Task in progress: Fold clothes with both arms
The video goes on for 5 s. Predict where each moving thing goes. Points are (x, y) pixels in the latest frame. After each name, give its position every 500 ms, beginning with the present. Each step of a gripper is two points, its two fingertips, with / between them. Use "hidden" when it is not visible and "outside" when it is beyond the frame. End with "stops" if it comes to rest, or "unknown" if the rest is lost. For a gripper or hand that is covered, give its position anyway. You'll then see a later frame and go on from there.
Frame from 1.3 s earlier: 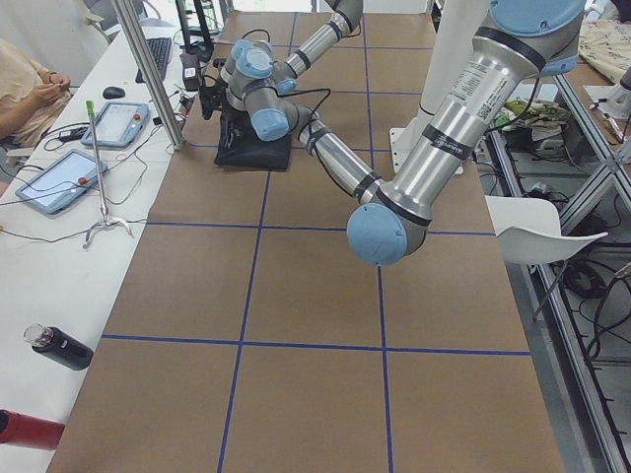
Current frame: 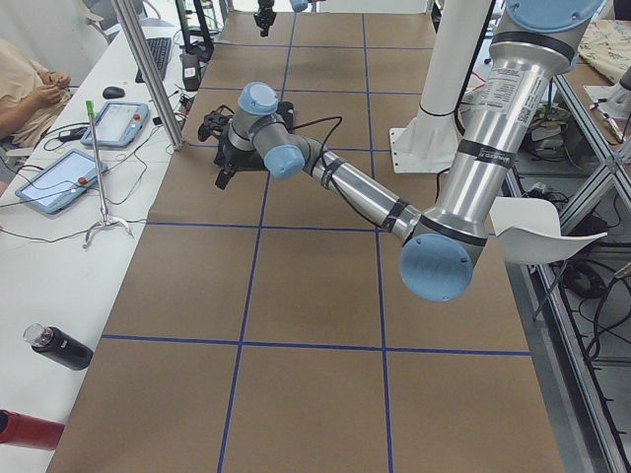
robot's left gripper: (221, 187)/(235, 166) (217, 226)/(239, 207) (219, 273)/(243, 249) (232, 303)/(254, 276) (232, 297)/(254, 270) (233, 291)/(256, 264) (230, 288)/(255, 263) (228, 283)/(253, 258) stops
robot's right gripper: (264, 37)/(266, 37) (291, 22)/(294, 16) (304, 3)/outside (311, 2)/outside (313, 2)/outside outside outside (312, 2)/outside stops

